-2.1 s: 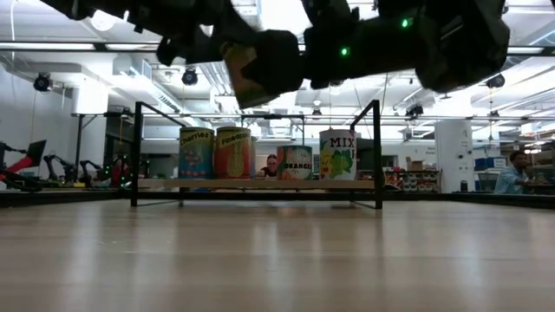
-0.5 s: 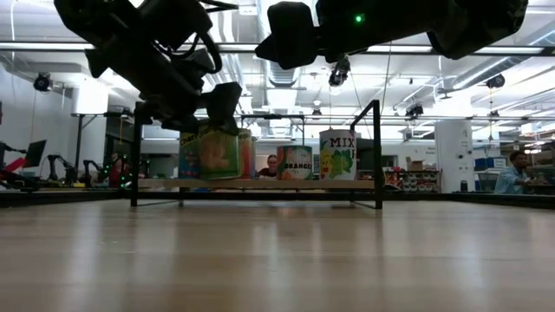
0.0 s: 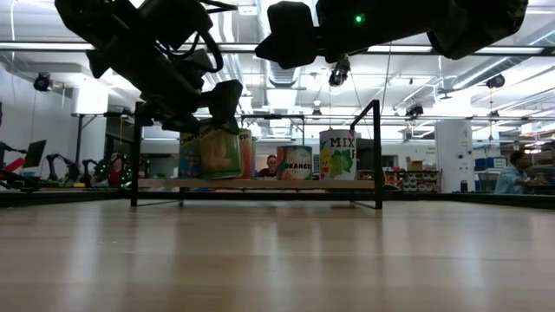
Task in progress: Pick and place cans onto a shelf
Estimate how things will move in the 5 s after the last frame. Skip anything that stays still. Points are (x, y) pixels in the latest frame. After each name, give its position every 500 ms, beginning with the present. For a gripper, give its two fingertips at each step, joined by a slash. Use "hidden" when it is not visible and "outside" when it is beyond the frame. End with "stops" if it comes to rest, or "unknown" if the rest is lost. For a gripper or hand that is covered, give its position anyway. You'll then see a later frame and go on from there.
robot's left gripper: (209, 133)/(236, 132) (208, 133)/(239, 131) (212, 112)/(242, 105) (202, 120)/(229, 122) (207, 115)/(232, 119) (206, 114)/(232, 118) (199, 114)/(224, 120) (205, 96)/(229, 104) (195, 66)/(217, 77) (181, 21)/(201, 31) outside
robot's right gripper: (260, 55)/(290, 51) (260, 56)/(290, 51) (260, 56)/(290, 52) (261, 50)/(290, 48) (241, 84)/(254, 88) (208, 144)/(212, 143) (215, 162)/(215, 162) (215, 156)/(215, 156) (218, 153)/(218, 153) (211, 125)/(211, 125) (256, 54)/(256, 54)

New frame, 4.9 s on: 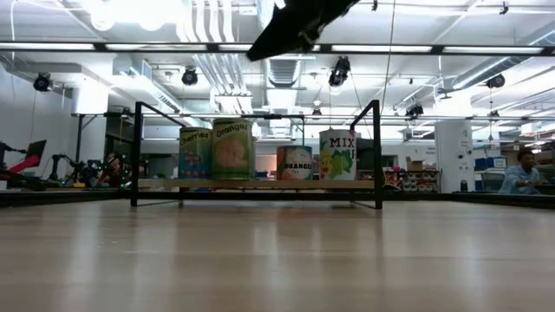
robot's right gripper: (249, 61)/(249, 61) (255, 82)/(255, 82) (258, 127)/(258, 127) (249, 125)/(249, 125) (259, 68)/(259, 68) (393, 37)/(393, 37) outside outside outside outside (358, 9)/(382, 50)

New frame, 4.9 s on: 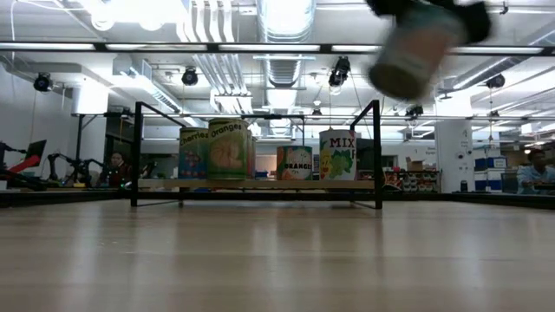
small teal and orange can: (415, 53) (291, 65) (305, 145) (299, 156) (302, 162) (303, 164) (302, 164) hidden hidden hidden hidden
robot's right gripper: (408, 29)/(435, 68) (290, 50)/(302, 64) (303, 129)/(314, 130) (294, 140)/(305, 141) (291, 146)/(305, 149) (298, 130)/(307, 133) (312, 158)/(312, 158) (300, 160)/(300, 160) (294, 154)/(294, 154) (293, 152)/(293, 152) (296, 157)/(296, 157)

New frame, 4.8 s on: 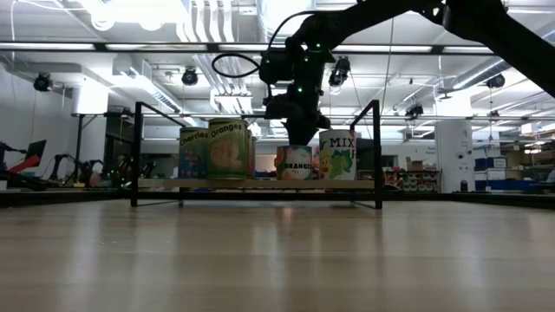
robot's left gripper: outside outside outside outside outside outside outside (150, 12)/(150, 12) (126, 24)/(126, 24) (134, 45)/(134, 45) (138, 51)/(138, 51)
robot's right gripper: (296, 157)/(296, 157) (294, 154)/(294, 154) (290, 118)/(290, 118) (304, 35)/(304, 35) (374, 39)/(374, 39) (411, 28)/(411, 28) (415, 30)/(415, 30) (438, 37)/(438, 37) (444, 47)/(444, 47) (464, 59)/(464, 59) (453, 83)/(453, 83)

